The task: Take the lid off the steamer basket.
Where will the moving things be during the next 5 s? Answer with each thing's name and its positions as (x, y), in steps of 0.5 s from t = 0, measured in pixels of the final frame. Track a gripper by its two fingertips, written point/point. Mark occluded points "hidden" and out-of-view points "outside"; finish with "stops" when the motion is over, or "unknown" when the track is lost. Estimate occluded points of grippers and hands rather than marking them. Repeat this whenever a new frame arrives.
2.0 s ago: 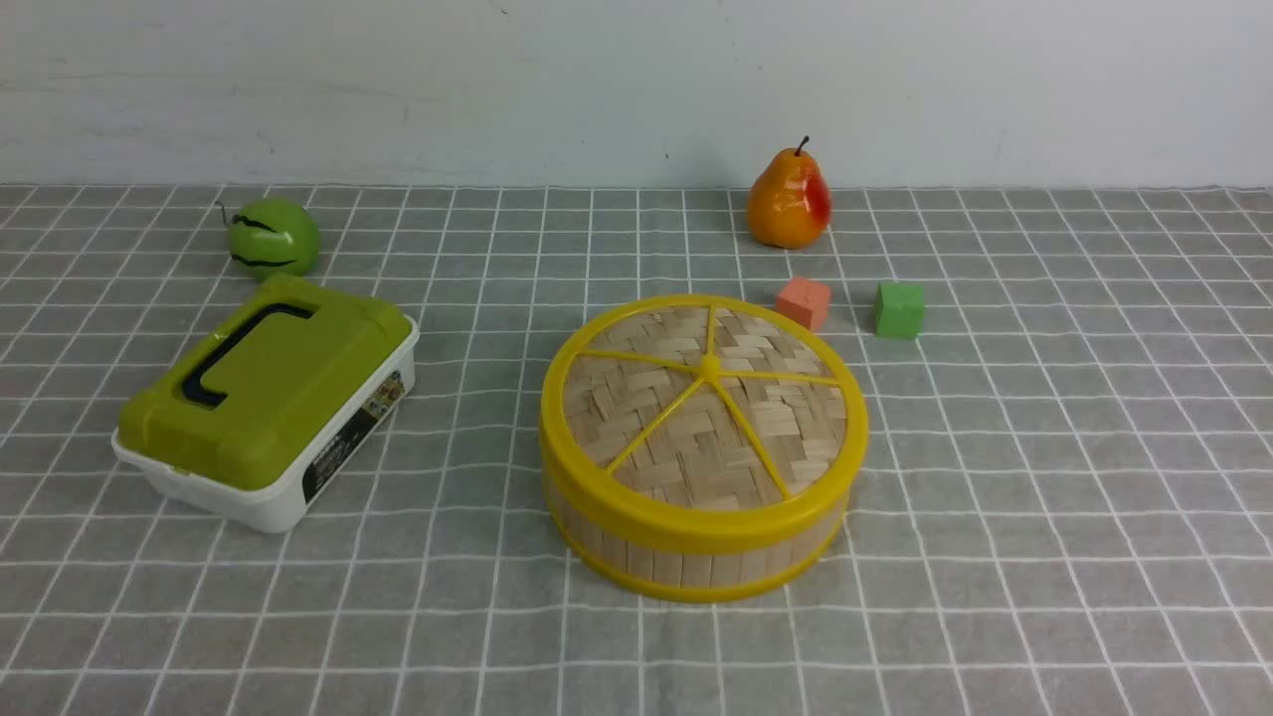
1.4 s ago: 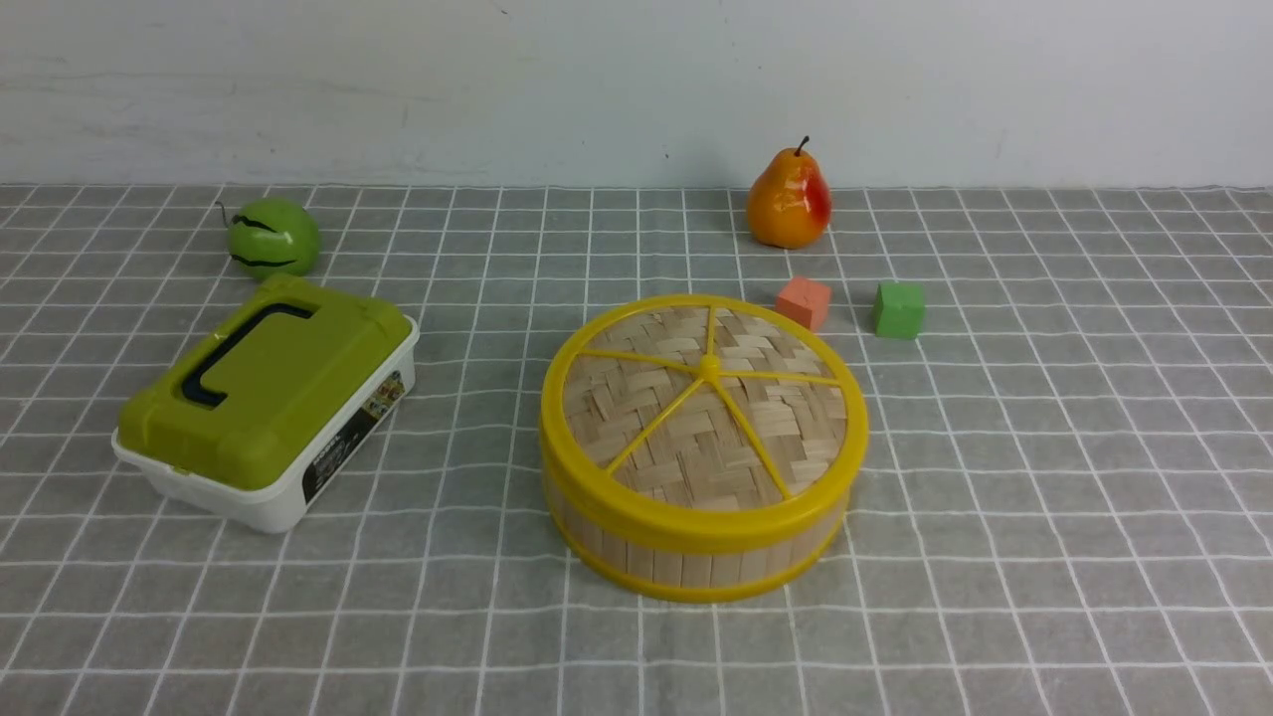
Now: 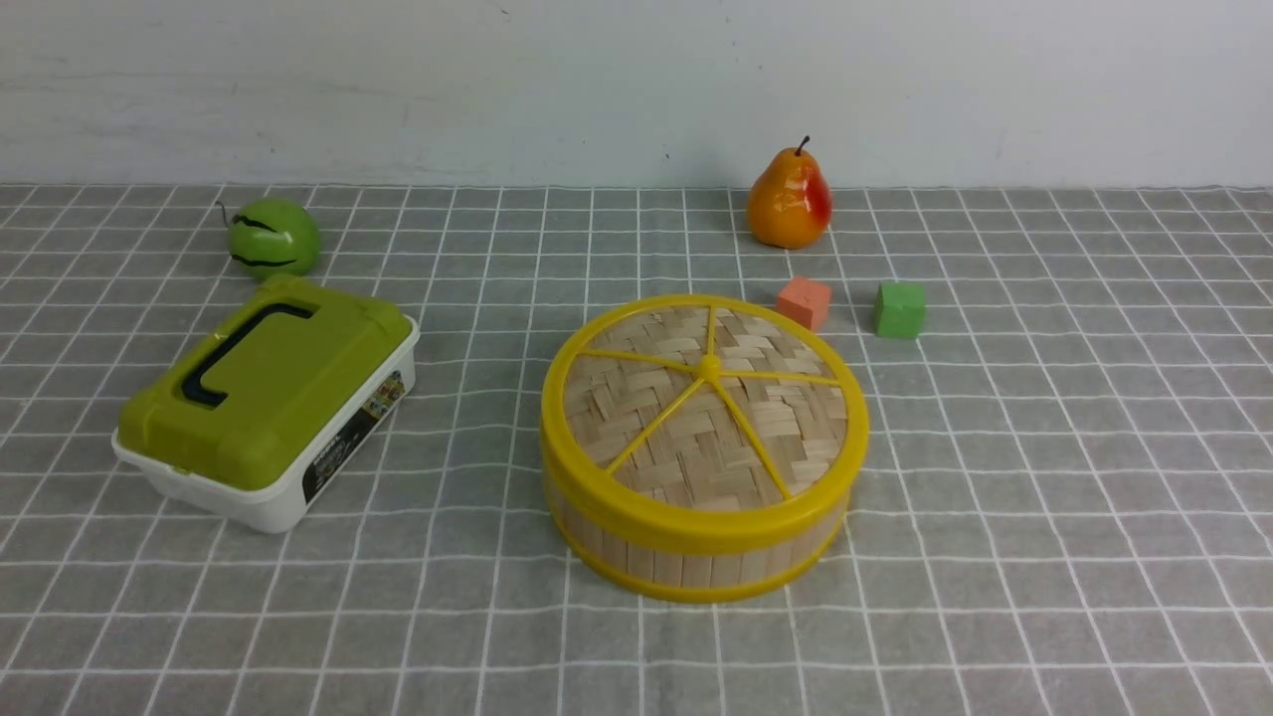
woven steamer lid with yellow rim: (704, 416) (704, 416) (704, 416) (704, 416) (704, 416) (704, 416) (704, 416) (704, 416) (704, 416) (704, 416) (730, 339)
robot's right gripper: outside outside outside outside outside outside (1073, 292)/(1076, 291) (715, 301)/(729, 292) (676, 374)/(739, 340) (688, 369)/(708, 360) (706, 307)/(719, 301)

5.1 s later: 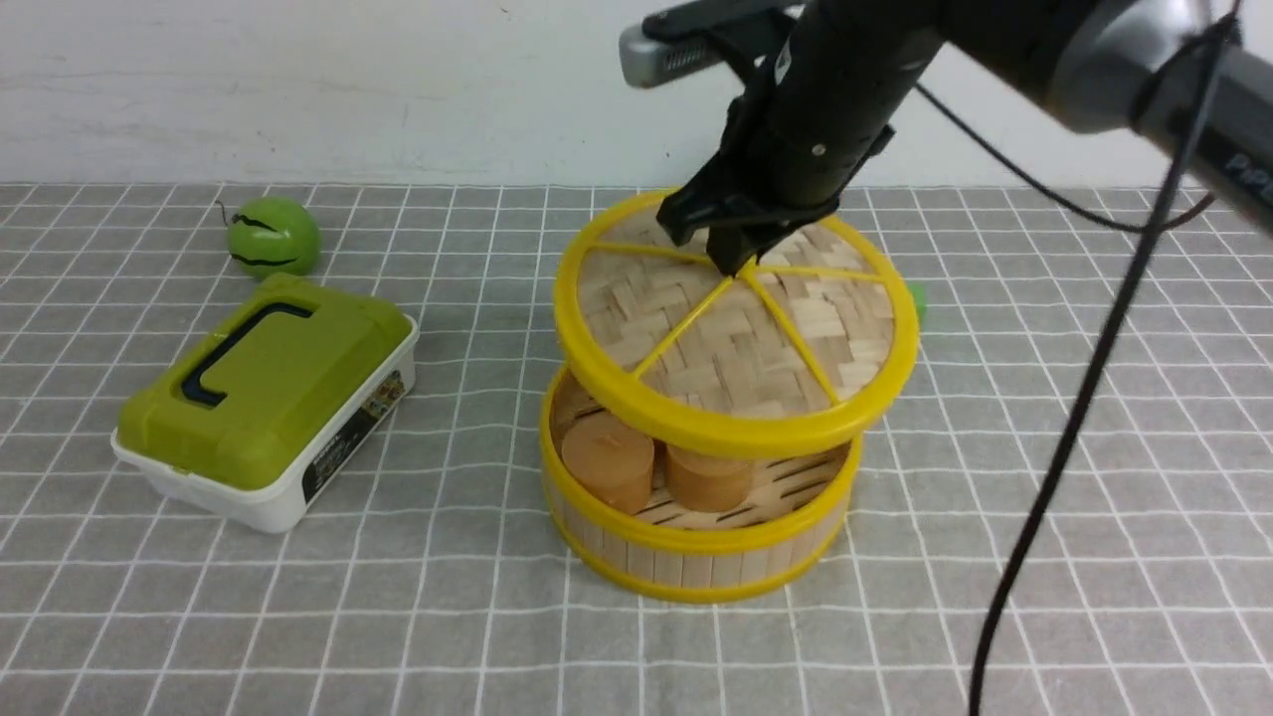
woven steamer lid with yellow rim: (736, 320) (1106, 268) (1111, 463) (1061, 504) stops
robot's right gripper: (722, 259)/(735, 252) (1090, 204)/(1108, 197) (1086, 405)/(1101, 401) (1035, 461)/(1072, 453) (1093, 296)/(1165, 285) outside outside outside outside outside outside

